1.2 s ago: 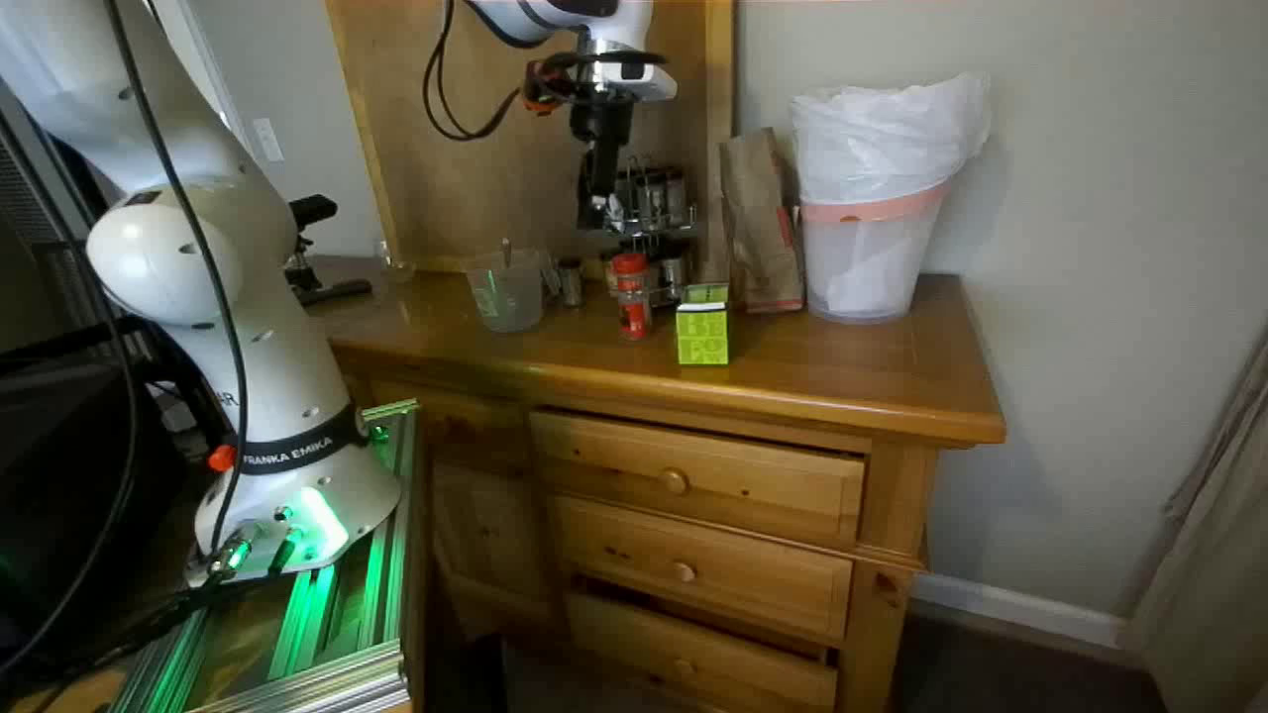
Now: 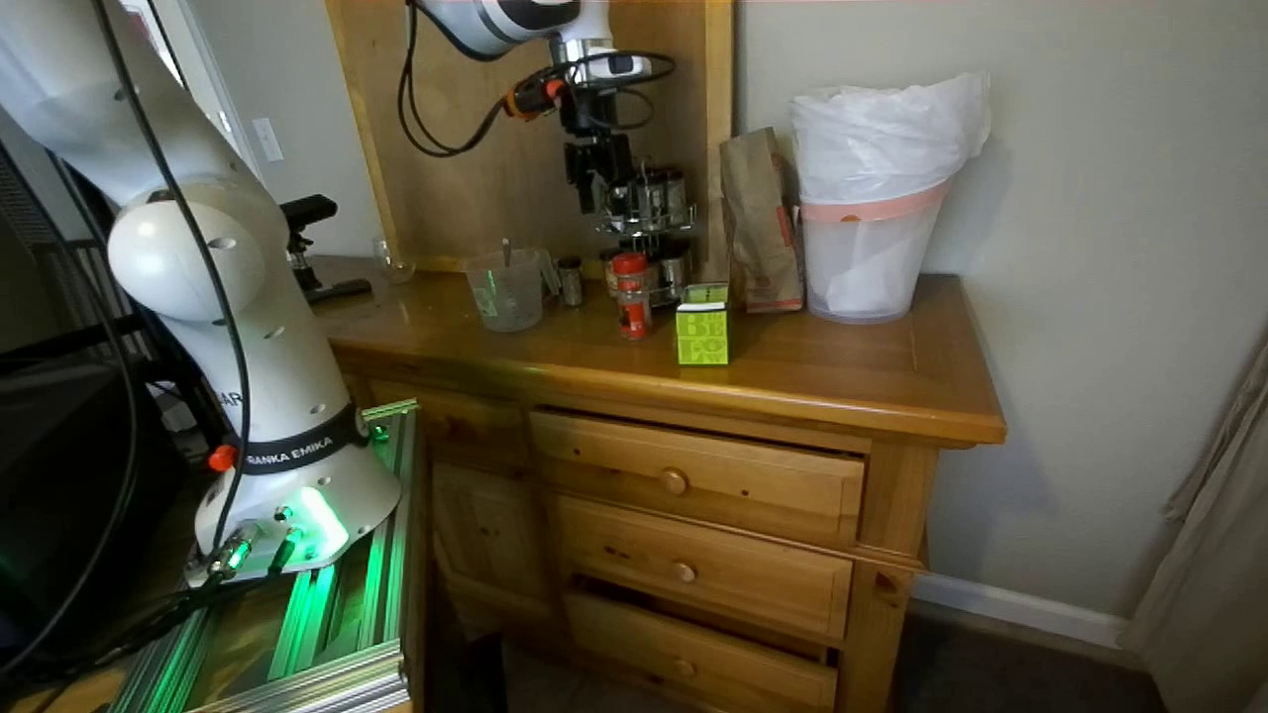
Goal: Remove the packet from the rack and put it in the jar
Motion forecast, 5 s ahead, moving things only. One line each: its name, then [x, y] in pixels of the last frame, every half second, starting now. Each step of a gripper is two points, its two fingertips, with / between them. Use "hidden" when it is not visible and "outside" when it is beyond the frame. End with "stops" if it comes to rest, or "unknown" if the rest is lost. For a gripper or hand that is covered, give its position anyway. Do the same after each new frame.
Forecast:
small white printed packet: [614, 208] [614, 208] [614, 208] [614, 208] [614, 208] [614, 208] [614, 208] [604, 191] [592, 171] [534, 169] [518, 202]
gripper: [620, 215]/[592, 214] [577, 137]/[537, 151] [585, 138]/[539, 152] [615, 139]/[567, 159] [606, 143]/[568, 163] [595, 162]/[568, 174] [607, 187]/[590, 194] [603, 192]/[603, 192] [595, 153]/[595, 153] [536, 145]/[535, 145] [513, 193]/[513, 193]

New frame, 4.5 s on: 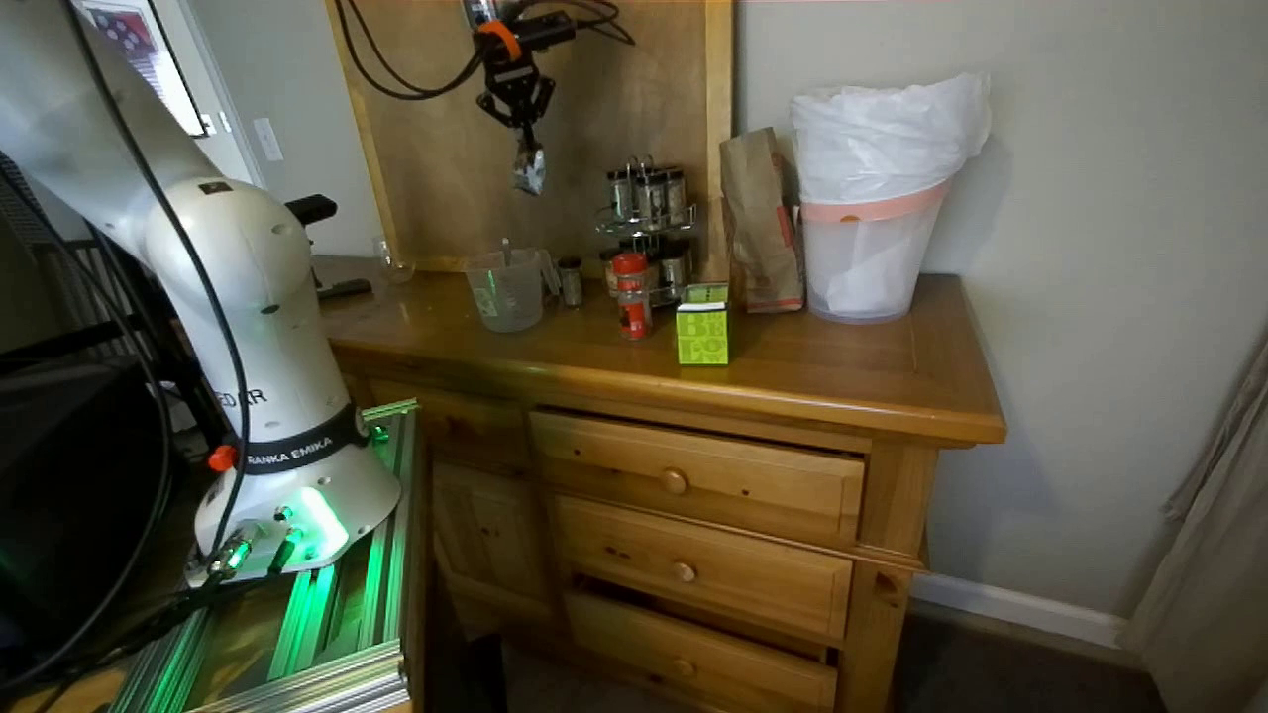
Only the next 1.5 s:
small white printed packet: [529, 170] [517, 204] [504, 224] [505, 273]
gripper: [532, 147]/[532, 147] [513, 195]/[513, 195] [508, 204]/[508, 204] [496, 220]/[495, 220]

